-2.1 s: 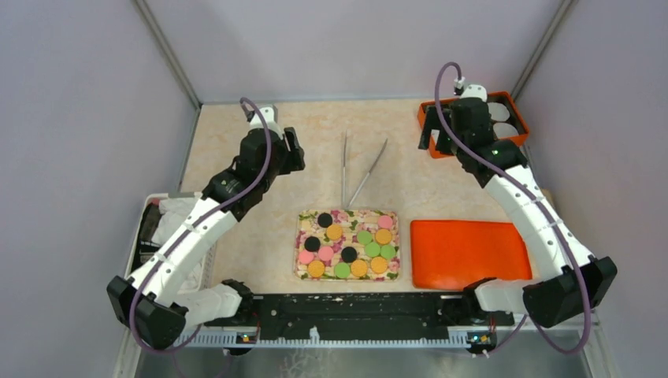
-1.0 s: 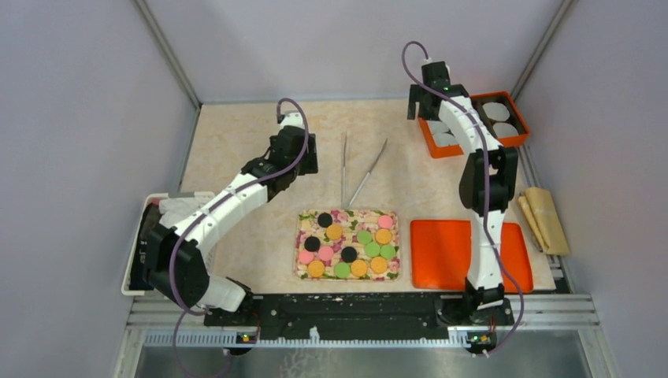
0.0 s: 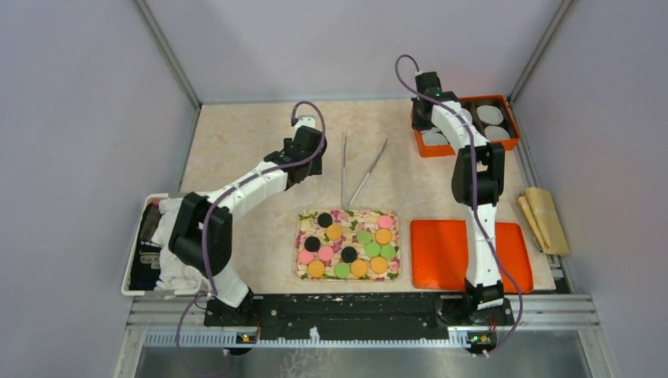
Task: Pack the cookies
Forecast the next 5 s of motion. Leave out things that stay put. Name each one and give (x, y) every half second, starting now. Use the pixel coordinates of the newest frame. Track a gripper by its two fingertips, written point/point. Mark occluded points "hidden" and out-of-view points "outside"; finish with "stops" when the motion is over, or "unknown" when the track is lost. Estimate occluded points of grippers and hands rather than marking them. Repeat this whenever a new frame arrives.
orange compartment box with paper cups: (467, 125) (463, 130) (462, 123) (456, 113) (449, 110) (424, 113) (391, 126) (354, 145) (351, 146) stops
metal tongs: (356, 172) (356, 172) (367, 173) (389, 179) (407, 189) (415, 203) stops
robot's left gripper: (296, 165)/(313, 165) (314, 165)/(328, 166) (340, 162)/(352, 163) (373, 174)/(385, 176) (394, 186)/(405, 190) (392, 188)/(402, 194) (350, 149)/(366, 157) (329, 166)/(346, 171) (312, 161)/(332, 165) (301, 151)/(323, 153) (310, 156)/(332, 158)
robot's right gripper: (418, 130)/(418, 130) (414, 130)/(414, 130) (417, 115)/(418, 115) (418, 96)/(418, 96) (411, 95)/(411, 95) (380, 106)/(381, 106) (345, 135)/(345, 135) (304, 165)/(304, 165) (289, 171)/(308, 166) (318, 146)/(327, 144) (381, 124)/(381, 124)

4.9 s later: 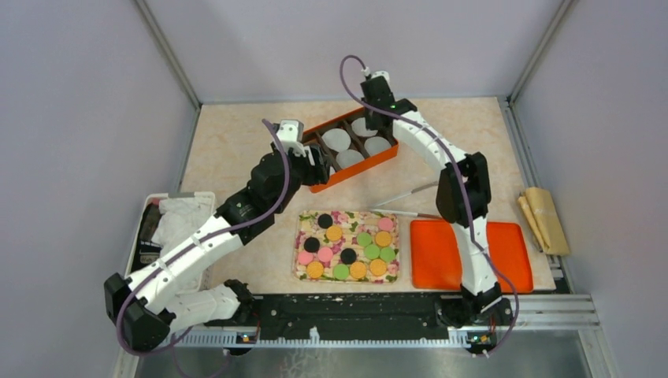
orange compartment box with paper cups: (348, 148) (351, 153) (355, 158) stops
metal tongs: (415, 203) (415, 203) (415, 203) (415, 203) (415, 203) (415, 203) (415, 201) (415, 194) (418, 187) (421, 170) (419, 155)
robot's left gripper: (308, 155)/(330, 157) (312, 158)/(334, 160) (313, 159)/(335, 161) (315, 165)/(336, 167) (319, 167)/(340, 170) (323, 170)/(344, 173) stops
robot's right gripper: (373, 124)/(374, 124) (382, 147)/(382, 147) (393, 170)/(393, 170) (391, 154)/(396, 153) (391, 190)/(398, 189) (405, 208)/(411, 207) (409, 215)/(410, 215) (421, 214)/(422, 213) (434, 204)/(435, 204) (439, 179)/(440, 180) (433, 164)/(439, 165)

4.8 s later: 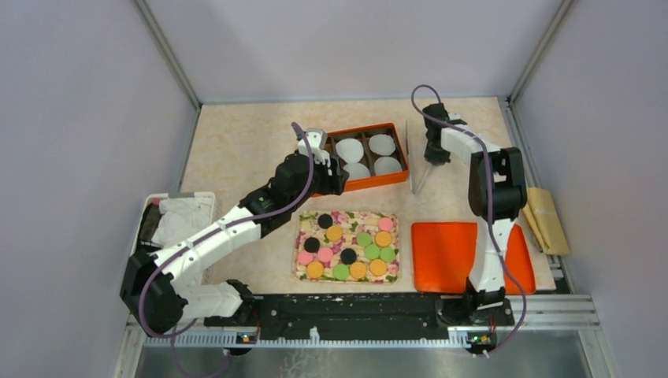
orange compartment box with paper cups: (355, 160) (355, 160) (346, 160) (335, 162) stops
metal tongs: (421, 156) (415, 154) (406, 152) (403, 151) (404, 151) (405, 150) (406, 150) (411, 150) (414, 146) (418, 148) (415, 175)
robot's left gripper: (327, 170)/(348, 173) (324, 170)/(345, 174) (322, 169)/(344, 173) (319, 170)/(341, 173) (317, 171)/(339, 174) (313, 170)/(336, 173) (313, 170)/(335, 173) (314, 174)/(336, 177) (313, 173)/(335, 176) (312, 177)/(333, 180) (302, 180)/(325, 180)
robot's right gripper: (436, 164)/(437, 164) (423, 153)/(440, 158) (400, 161)/(416, 162) (390, 159)/(410, 159) (395, 161)/(419, 162) (394, 157)/(419, 160) (401, 157)/(413, 158) (404, 147)/(416, 148) (407, 148)/(423, 150) (410, 156)/(426, 157) (408, 172)/(424, 171)

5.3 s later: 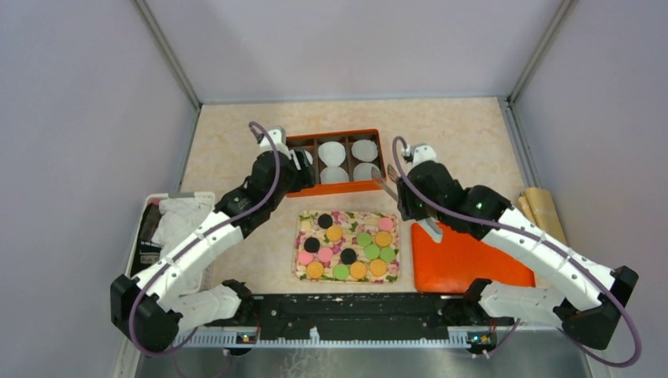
metal tongs: (410, 202) (426, 211) (434, 204) (435, 203) (433, 205) (418, 217) (397, 231) (369, 239) (363, 238) (362, 234) (369, 206)
floral tray of cookies: (348, 246) (348, 246) (348, 246) (348, 242) (346, 233) stops
round orange cookie: (334, 233) (334, 233) (334, 233) (334, 229) (334, 220) (333, 217) (333, 216) (333, 216) (333, 216) (334, 210) (344, 181)
round black cookie: (325, 221) (325, 221) (325, 221) (326, 216) (322, 208) stops
round black cookie: (311, 244) (311, 244) (311, 244) (312, 239) (311, 229) stops
robot's left gripper: (291, 172)/(313, 169) (321, 200)/(331, 199) (346, 222)/(352, 222) (342, 211)/(347, 211) (334, 202)/(339, 202) (330, 198)/(336, 197) (317, 170)/(326, 169) (294, 188)/(304, 187) (287, 189)/(298, 187) stops
robot's right gripper: (401, 204)/(414, 201) (415, 211)/(429, 209) (427, 203)/(441, 202) (429, 203)/(443, 202) (427, 204)/(442, 202) (415, 214)/(428, 210) (388, 238)/(399, 231) (365, 241)/(376, 234) (359, 245)/(370, 236) (358, 245)/(368, 237) (357, 228)/(368, 221)

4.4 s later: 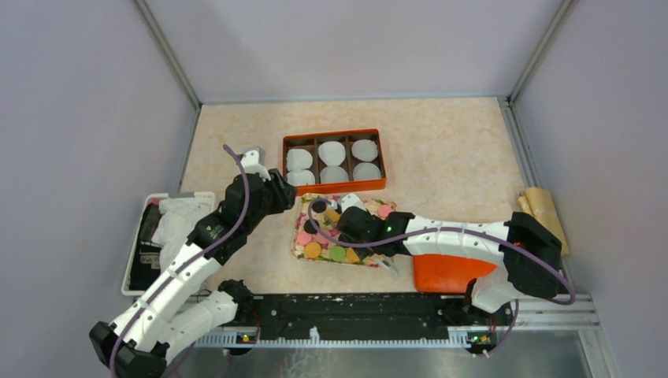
metal tongs: (361, 239) (367, 212) (374, 184) (374, 177) (374, 169) (375, 167) (374, 178) (355, 232) (342, 230) (338, 226) (341, 219)
round orange cookie: (332, 216) (342, 187) (352, 158) hidden hidden hidden hidden (364, 150) stops
robot's right gripper: (359, 246)/(369, 239) (357, 233)/(368, 225) (366, 194)/(378, 188) (374, 173)/(385, 169) (371, 168)/(382, 164) (369, 168)/(384, 163) (361, 178)/(375, 172) (356, 243)/(368, 233) (345, 244)/(357, 234) (337, 234)/(348, 226) (339, 226)/(349, 219)

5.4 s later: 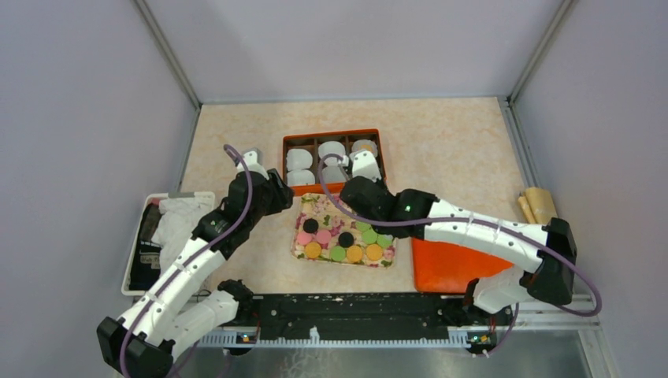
metal tongs: (367, 202) (388, 188) (383, 192) (383, 192) (375, 200) (349, 240) (340, 250) (335, 249) (334, 238) (343, 202) (344, 177)
round black cookie: (311, 226) (311, 226) (311, 226) (311, 226) (311, 226) (310, 226) (306, 226) (304, 224) (305, 209) hidden hidden
robot's left gripper: (279, 194)/(292, 191) (280, 195)/(293, 191) (280, 195)/(293, 192) (280, 195)/(293, 192) (280, 196)/(293, 192) (274, 189)/(288, 184) (271, 187)/(285, 182) (271, 188)/(285, 182) (269, 187)/(283, 182) (262, 186)/(275, 180) (261, 186)/(275, 180)
robot's right gripper: (362, 198)/(374, 193) (385, 185)/(397, 182) (379, 192)/(390, 188) (376, 193)/(392, 188) (365, 201)/(380, 195) (347, 248)/(361, 237) (335, 257)/(349, 246) (331, 257)/(338, 250) (330, 247)/(338, 241) (341, 206)/(350, 201) (341, 179)/(349, 175)

